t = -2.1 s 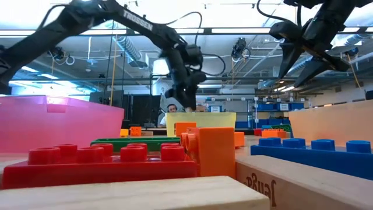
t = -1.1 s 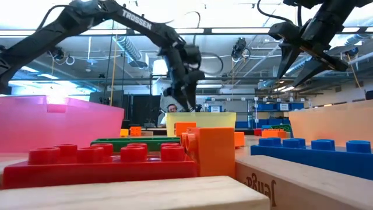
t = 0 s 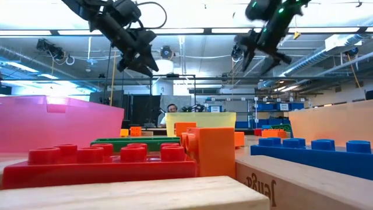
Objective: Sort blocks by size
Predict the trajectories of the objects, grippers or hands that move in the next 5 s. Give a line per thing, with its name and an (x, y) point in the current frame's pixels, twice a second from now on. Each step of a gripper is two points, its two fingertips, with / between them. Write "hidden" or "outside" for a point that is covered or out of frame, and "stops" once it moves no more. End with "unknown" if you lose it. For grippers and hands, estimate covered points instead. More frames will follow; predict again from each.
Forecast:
orange toy brick: (274, 134) (274, 134) (274, 134) (274, 134) (275, 134) (273, 114) (268, 70) (254, 40) (233, 23) (220, 13) (218, 12)
robot's left gripper: (152, 75)/(159, 70) (149, 78)/(155, 73) (150, 77)/(156, 72) (152, 75)/(158, 70) (153, 75)/(159, 69) (154, 74)/(160, 68) (173, 47)/(179, 40) (199, 24)/(208, 16) (214, 14)/(227, 7) (215, 12)/(227, 5) (217, 11)/(224, 8)
robot's right gripper: (242, 74)/(257, 79) (256, 116)/(270, 115) (264, 132)/(279, 132) (258, 136)/(272, 137) (263, 139)/(275, 139) (262, 125)/(270, 126) (260, 67)/(268, 71) (232, 18)/(237, 26) (214, 5)/(219, 14) outside/(213, 7) outside/(212, 6)

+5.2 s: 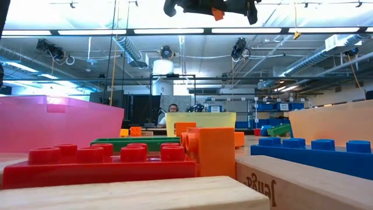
orange toy brick: (217, 12) (193, 13) (168, 14) (122, 37) (80, 72) hidden hidden hidden hidden hidden hidden
robot's left gripper: (216, 12)/(224, 9) (215, 13)/(223, 10) (196, 7)/(204, 5) (106, 43)/(111, 42) (48, 104)/(50, 104) (46, 125)/(47, 126) (51, 126)/(50, 127) (52, 126)/(45, 127) (64, 112)/(54, 110) (76, 80)/(69, 73) (79, 80)/(71, 73)
robot's right gripper: outside/(213, 7) outside/(220, 7) (243, 8)/(247, 22) (250, 12)/(254, 24) (254, 4)/(256, 18) (253, 7)/(256, 22) (245, 5)/(250, 20) (241, 7)/(247, 22) (203, 7)/(210, 22) (204, 29)/(214, 41) (280, 59)/(294, 68)

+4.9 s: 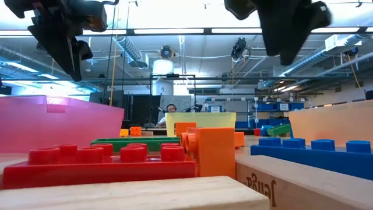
long blue toy brick: (316, 157) (316, 157) (316, 157) (316, 157) (315, 163) (293, 110) (271, 57) (247, 21) (222, 12) (201, 5) hidden
long red toy brick: (101, 167) (101, 167) (101, 167) (101, 167) (83, 170) stops
orange toy brick: (210, 152) (210, 152) (210, 152) (210, 152) (191, 152) stops
wooden Jenga block: (303, 187) (303, 187) (303, 187) (303, 187) (290, 188) stops
robot's left gripper: (78, 80)/(71, 73) (79, 80)/(71, 73) (78, 80)/(71, 73) (79, 79)/(72, 71) (79, 79)/(72, 72) (79, 79)/(72, 72) (93, 72)/(88, 64) (162, 11)/outside (193, 10)/(201, 3) (194, 10)/(203, 5) (194, 12)/(203, 7)
robot's right gripper: (276, 57)/(288, 66) (286, 41)/(309, 63) (315, 129)/(348, 142) (295, 142)/(317, 149) (291, 168)/(312, 175) (297, 169)/(308, 172) (290, 75)/(301, 79) (234, 14)/(245, 20) outside/(212, 4) outside/(197, 5) outside

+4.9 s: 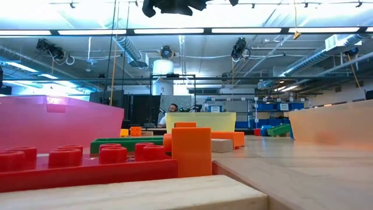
robot's left gripper: (192, 12)/(202, 8) (200, 5)/outside outside outside outside outside outside outside outside (194, 7)/(199, 4) (148, 32)/(151, 30)
robot's right gripper: outside/(194, 1) outside outside outside outside outside outside outside outside outside outside/(219, 2)

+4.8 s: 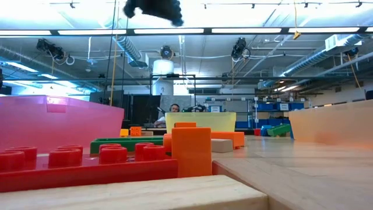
long blue toy brick: hidden (100, 49) (36, 92) hidden hidden hidden hidden hidden hidden hidden hidden
robot's left gripper: (174, 19)/(179, 16) (94, 53)/(93, 51) (28, 95)/(18, 93) (6, 121)/outside (8, 121)/outside (28, 97)/(13, 94) (85, 39)/(75, 30) (111, 18)/(101, 9) (98, 19)/(92, 10) (95, 28)/(89, 18) (96, 27)/(90, 17)
robot's right gripper: outside outside/(222, 6) outside/(232, 9) (243, 23)/(252, 34) (246, 30)/(257, 41) (245, 29)/(255, 41) (240, 24)/(250, 37) (226, 9)/(237, 25) (192, 21)/(205, 39) (213, 94)/(227, 97) (209, 120)/(221, 121)

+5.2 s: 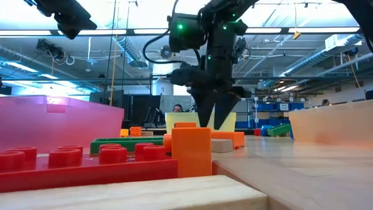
robot's left gripper: (96, 27)/(90, 17) (96, 27)/(90, 17) (96, 27)/(90, 17) (110, 23)/(109, 14) (120, 27)/(121, 19) (122, 22)/(124, 13) stops
robot's right gripper: (205, 129)/(217, 130) (211, 145)/(223, 145) (213, 112)/(220, 114) (197, 45)/(203, 50) (185, 89)/(189, 91) (192, 121)/(199, 123) (194, 95)/(201, 98) (216, 64)/(223, 66) (253, 96)/(263, 97) (258, 123)/(269, 123) (261, 137)/(273, 136)

